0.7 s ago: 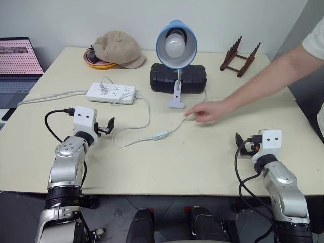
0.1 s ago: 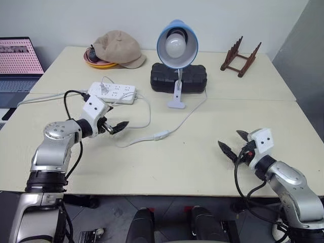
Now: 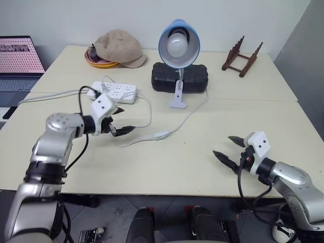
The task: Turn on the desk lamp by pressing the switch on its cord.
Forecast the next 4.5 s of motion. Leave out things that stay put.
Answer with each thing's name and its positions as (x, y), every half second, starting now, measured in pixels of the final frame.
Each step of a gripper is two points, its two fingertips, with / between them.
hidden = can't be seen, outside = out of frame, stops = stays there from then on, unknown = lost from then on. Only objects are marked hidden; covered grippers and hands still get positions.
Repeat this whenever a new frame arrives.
white inline cord switch: (161, 135) (161, 135) (166, 132) (174, 126) (183, 120) (186, 124) (188, 125) (189, 124) (186, 128) (180, 134)
left gripper: (136, 127)/(125, 110) (151, 140)/(147, 124) (162, 142)/(161, 129) (171, 136)/(169, 128) (181, 129)/(178, 127) (184, 133)/(182, 131) (187, 135)/(184, 133) (188, 135)/(185, 133) (184, 137)/(182, 134) (178, 140)/(176, 136)
right gripper: (213, 150)/(228, 137) (203, 160)/(217, 145) (197, 158)/(210, 145) (194, 149)/(204, 141) (192, 133)/(197, 132) (188, 126)/(192, 125) (185, 123)/(189, 123) (185, 127)/(188, 126) (192, 138)/(200, 134) (204, 153)/(218, 143)

